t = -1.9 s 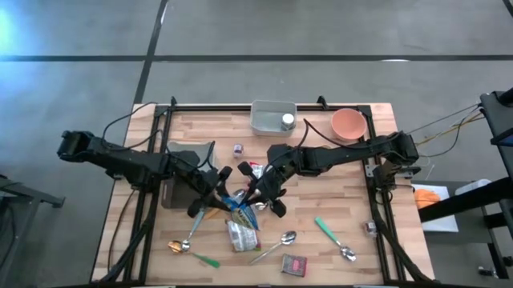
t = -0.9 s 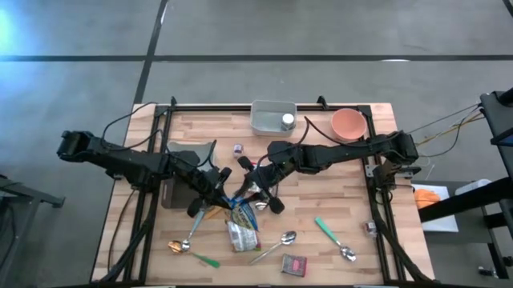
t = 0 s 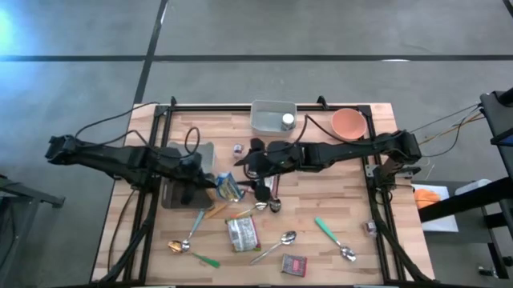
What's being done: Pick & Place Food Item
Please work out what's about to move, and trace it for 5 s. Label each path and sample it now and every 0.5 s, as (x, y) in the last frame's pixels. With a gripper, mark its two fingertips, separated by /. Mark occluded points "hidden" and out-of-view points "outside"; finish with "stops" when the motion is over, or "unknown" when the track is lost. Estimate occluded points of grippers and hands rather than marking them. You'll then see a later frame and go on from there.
blue snack bag: (228, 188) (215, 181) (200, 176) (186, 172) (180, 156) (174, 146) (171, 145) (171, 145) (175, 147) stops
robot's left gripper: (216, 186)/(216, 186) (206, 180)/(206, 180) (189, 167)/(189, 167) (180, 171)/(180, 171) (176, 158)/(176, 158) (170, 149)/(170, 149) (170, 151)/(170, 151) (171, 151)/(171, 151) (176, 153)/(176, 153) stops
robot's right gripper: (236, 182)/(235, 166) (244, 181)/(246, 166) (249, 176)/(253, 162) stops

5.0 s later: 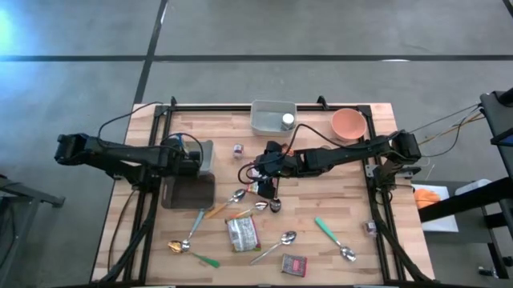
robot's left gripper: (180, 153)/(180, 153) (179, 154)/(179, 154) (173, 154)/(180, 154) (167, 149)/(176, 150) (185, 146)/(193, 149) (210, 155)/(215, 161) (218, 150)/(223, 156) (214, 142)/(219, 148) stops
robot's right gripper: (251, 177)/(254, 163) (251, 177)/(254, 163) (251, 178)/(254, 163) (251, 178)/(254, 164) (255, 179)/(258, 165) (273, 183)/(276, 169) (281, 174)/(286, 165) (286, 156)/(291, 150) (285, 160)/(292, 149) (291, 160)/(297, 149) (293, 157)/(298, 146)

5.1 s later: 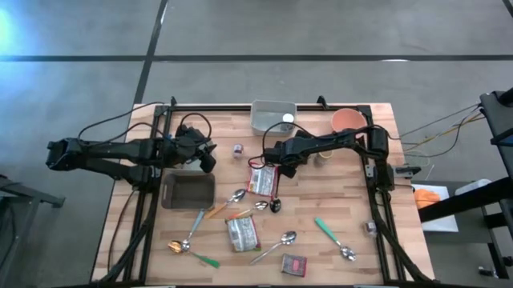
small brown snack packet: hidden hidden hidden hidden (270, 170) (266, 171) (265, 172) (264, 172) (262, 171) (259, 168) (256, 146)
robot's left gripper: (211, 139)/(216, 145) (211, 139)/(216, 145) (211, 140)/(216, 146) (220, 140)/(224, 147) (239, 147)/(241, 156) (249, 157)/(248, 168) (248, 155)/(247, 172) (252, 154)/(251, 169) (251, 162)/(251, 163) (249, 160)/(249, 160) (242, 139)/(242, 139)
robot's right gripper: (294, 155)/(298, 147) (296, 152)/(297, 151) (293, 154)/(293, 154) (276, 163)/(276, 163) (265, 171)/(265, 171) (263, 171)/(263, 170) (262, 172)/(262, 171) (257, 170)/(257, 170) (256, 169)/(256, 169) (255, 170)/(255, 165) (264, 154)/(269, 142)

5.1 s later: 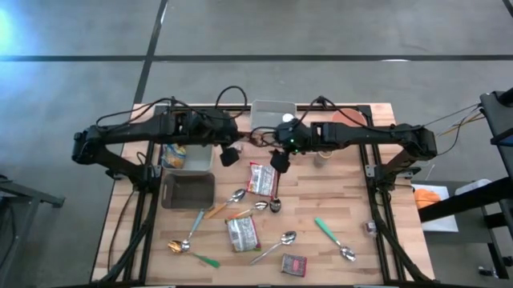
small brown snack packet: (255, 140) (257, 119) (262, 114) hidden hidden hidden hidden hidden hidden hidden hidden
light grey plastic bin: (273, 118) (273, 118) (273, 118) (273, 118) (270, 119) (265, 120) (261, 121) stops
white-capped bottle: (288, 122) (288, 122) (288, 122) (288, 122) (284, 121) (279, 120) (275, 120) stops
robot's left gripper: (243, 135)/(243, 135) (249, 116)/(249, 116) (256, 111)/(256, 111) (259, 111)/(259, 111) (253, 117)/(253, 117) (248, 121)/(248, 121) (246, 125)/(246, 125) (247, 129)/(247, 129) (247, 131)/(247, 131) stops
robot's right gripper: (270, 152)/(277, 141) (286, 157)/(293, 146) (295, 155)/(302, 144) (299, 158)/(307, 148) (299, 159)/(307, 150) (297, 161)/(305, 151) stops

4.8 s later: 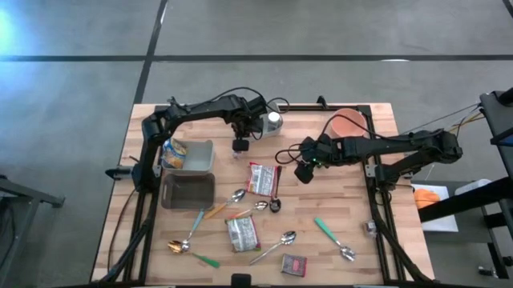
robot's left gripper: (245, 135)/(245, 135) (246, 133)/(246, 133) (245, 126)/(245, 133) (245, 119)/(244, 129) (243, 108)/(244, 120) (243, 105)/(245, 116) (239, 111)/(244, 121) (226, 121)/(231, 130) (225, 124)/(229, 133) stops
robot's right gripper: (297, 164)/(304, 153) (297, 163)/(304, 153) (297, 163)/(304, 153) (297, 163)/(304, 153) (297, 163)/(304, 153) (296, 163)/(304, 153) (301, 162)/(310, 154) (313, 148)/(324, 141) (320, 153)/(332, 146) (318, 152)/(329, 144) (317, 154)/(328, 147)

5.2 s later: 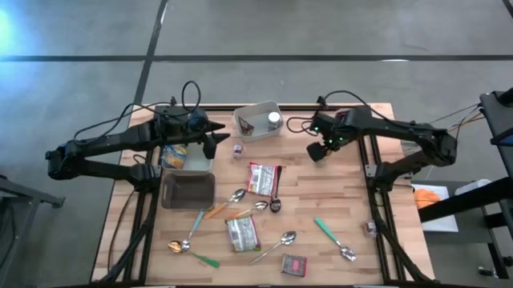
robot's right gripper: (319, 154)/(330, 148) (318, 152)/(329, 147) (317, 152)/(327, 147) (318, 152)/(328, 147) (317, 153)/(328, 147) (311, 144)/(321, 139) (308, 149)/(317, 143) (318, 154)/(331, 151) (317, 155)/(336, 152) (318, 155)/(336, 151) (315, 153)/(333, 149)

